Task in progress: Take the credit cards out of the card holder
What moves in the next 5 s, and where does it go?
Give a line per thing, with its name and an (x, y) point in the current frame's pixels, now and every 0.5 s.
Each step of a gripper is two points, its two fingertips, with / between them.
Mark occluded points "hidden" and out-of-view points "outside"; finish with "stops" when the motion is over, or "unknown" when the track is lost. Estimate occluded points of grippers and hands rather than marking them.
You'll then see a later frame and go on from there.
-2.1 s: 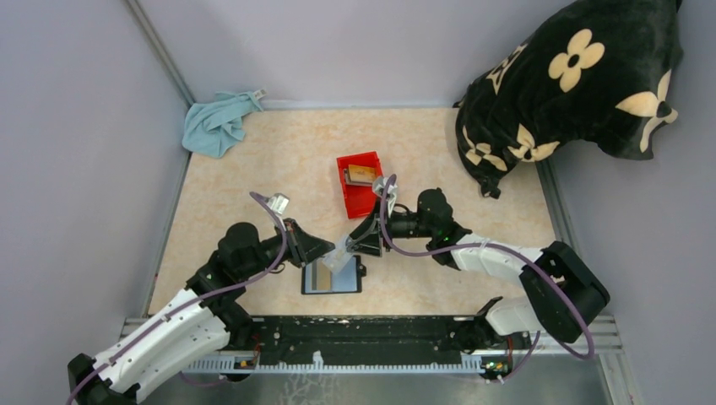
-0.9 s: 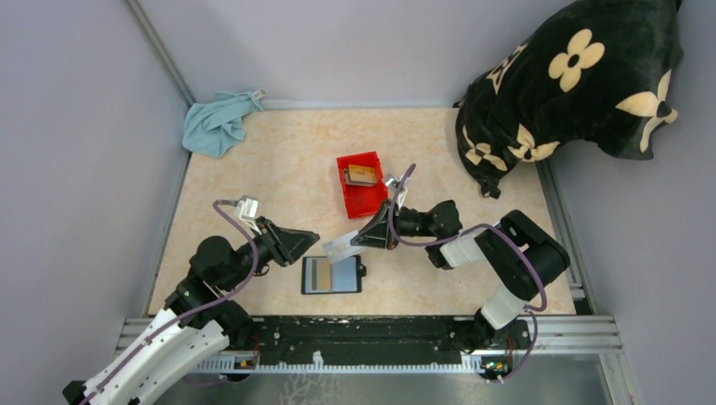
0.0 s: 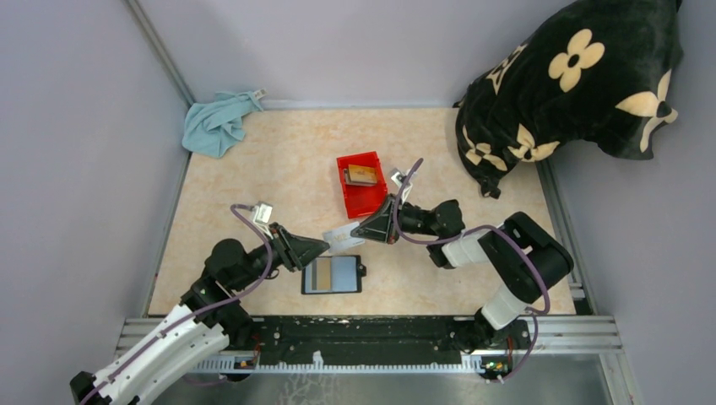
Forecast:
silver credit card: (343, 237) (343, 236) (343, 237) (344, 235) (350, 211) (355, 175) (358, 165) (362, 170) stops
robot's left gripper: (324, 242)/(328, 243) (324, 242)/(328, 244) (328, 242)/(330, 243) (330, 243)/(330, 243) (342, 209)/(342, 209) (347, 153)/(347, 153) (354, 166)/(354, 166) (358, 167)/(358, 167) (355, 168)/(359, 167) (343, 160)/(350, 158) (336, 203)/(336, 203)
robot's right gripper: (350, 231)/(350, 230) (351, 229)/(351, 229) (349, 231)/(349, 231) (349, 232)/(349, 232) (392, 199)/(396, 195) (406, 198)/(415, 194) (407, 213)/(417, 210) (407, 216)/(417, 213) (407, 218)/(417, 216) (407, 223)/(416, 220) (378, 247)/(389, 239)

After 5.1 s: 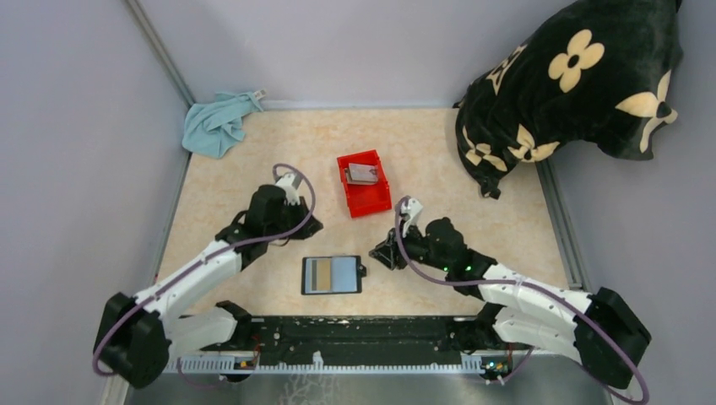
robot's left gripper: (322, 224)/(322, 224) (306, 258)/(306, 258) (308, 263)/(308, 263) (312, 261)/(312, 261) (314, 276)/(314, 276) stops
robot's right gripper: (370, 252)/(375, 247) (320, 288)/(320, 288) (334, 300)/(334, 299) (343, 280)/(344, 279) (331, 265)/(331, 265) (325, 269)/(326, 268) (330, 264)/(332, 262) (327, 266)/(331, 263) stops

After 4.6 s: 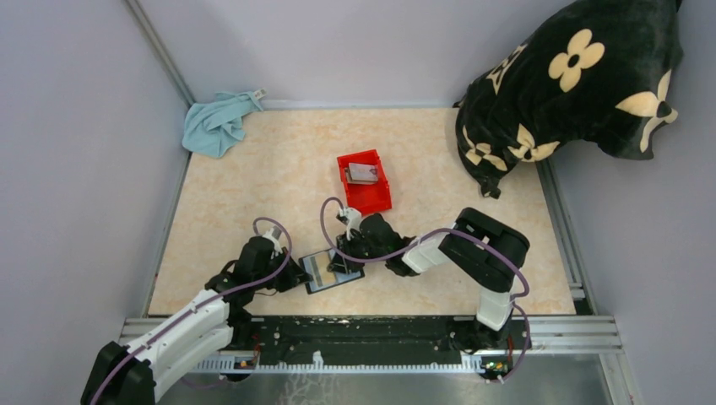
black card holder: (332, 269) (330, 266) (328, 264) (326, 262) (326, 262) (331, 267) (332, 273) (329, 278) (326, 283) (325, 279) (326, 267)
robot's left gripper: (311, 277)/(311, 277) (311, 277)/(311, 277) (312, 277)/(312, 277) (312, 277)/(312, 277) (311, 278)/(311, 278) (312, 277)/(312, 277) (313, 274)/(313, 274) (313, 272)/(313, 272) (311, 270)/(311, 270) (307, 265)/(312, 263) (301, 266)/(306, 264)
robot's right gripper: (327, 269)/(329, 267) (322, 266)/(324, 265) (323, 267)/(325, 265) (320, 266)/(323, 265) (316, 265)/(318, 264) (329, 270)/(330, 270) (328, 292)/(328, 292) (333, 293)/(333, 293) (317, 309)/(317, 309) (325, 333)/(325, 333) (335, 285)/(335, 285)

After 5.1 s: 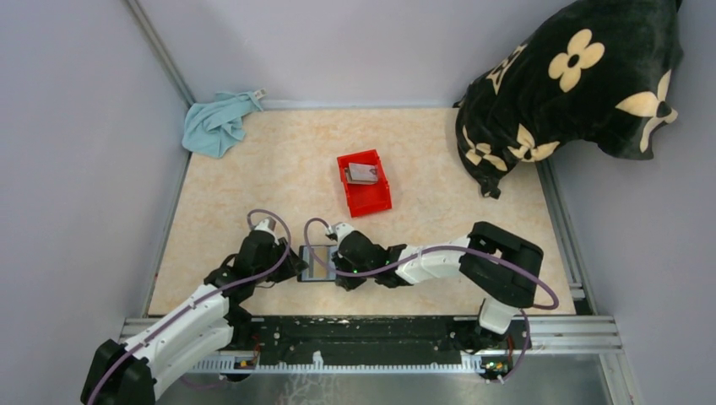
robot's left gripper: (300, 266)/(306, 264) (302, 261)/(308, 259) (303, 260)/(309, 258) (305, 260)/(310, 258) (311, 261)/(316, 260) (316, 261)/(320, 259) (320, 258)/(324, 256) (328, 259)/(333, 258) (334, 254)/(339, 253) (327, 261)/(333, 260) (329, 261)/(335, 259)
robot's right gripper: (337, 282)/(337, 282) (344, 276)/(344, 276) (342, 268)/(342, 268) (341, 266)/(341, 266) (337, 264)/(337, 264) (334, 264)/(334, 264) (342, 264)/(342, 264) (361, 257)/(361, 257) (363, 254)/(363, 254) (361, 262)/(362, 262) (356, 265)/(356, 265)

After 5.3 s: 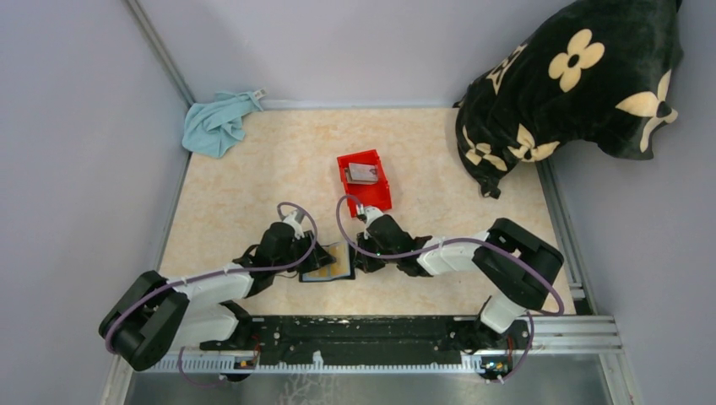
robot's left gripper: (330, 261)/(335, 259) (329, 262)/(334, 260) (328, 262)/(334, 260) (328, 262)/(333, 261) (327, 263)/(333, 261) (327, 264)/(334, 262) (329, 264)/(335, 262) (333, 263)/(333, 263) (332, 261)/(332, 261) (326, 260)/(326, 260) (319, 260)/(319, 260)

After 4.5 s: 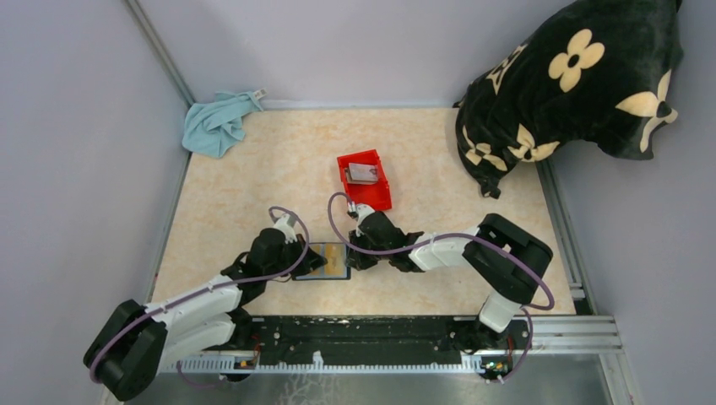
yellow credit card: (332, 260) (326, 261) (318, 257) (314, 241) (345, 251) (350, 264) (351, 266) (353, 268) (352, 261) (351, 241) (352, 230)
robot's left gripper: (326, 260)/(326, 260) (319, 260)/(319, 260) (311, 256)/(311, 256) (308, 237)/(308, 237) (336, 248)/(336, 248) (341, 259)/(341, 259) (342, 261)/(342, 261) (342, 262)/(342, 262) (342, 260)/(342, 261) (327, 237)/(331, 242) (330, 239)/(334, 243)
robot's right gripper: (346, 263)/(346, 263) (345, 263)/(345, 263) (344, 262)/(345, 262) (355, 255)/(355, 255) (365, 237)/(374, 226) (362, 254)/(366, 240) (361, 257)/(361, 250) (360, 260)/(360, 256) (359, 257)/(359, 257) (364, 229)/(365, 229) (362, 224)/(362, 223)

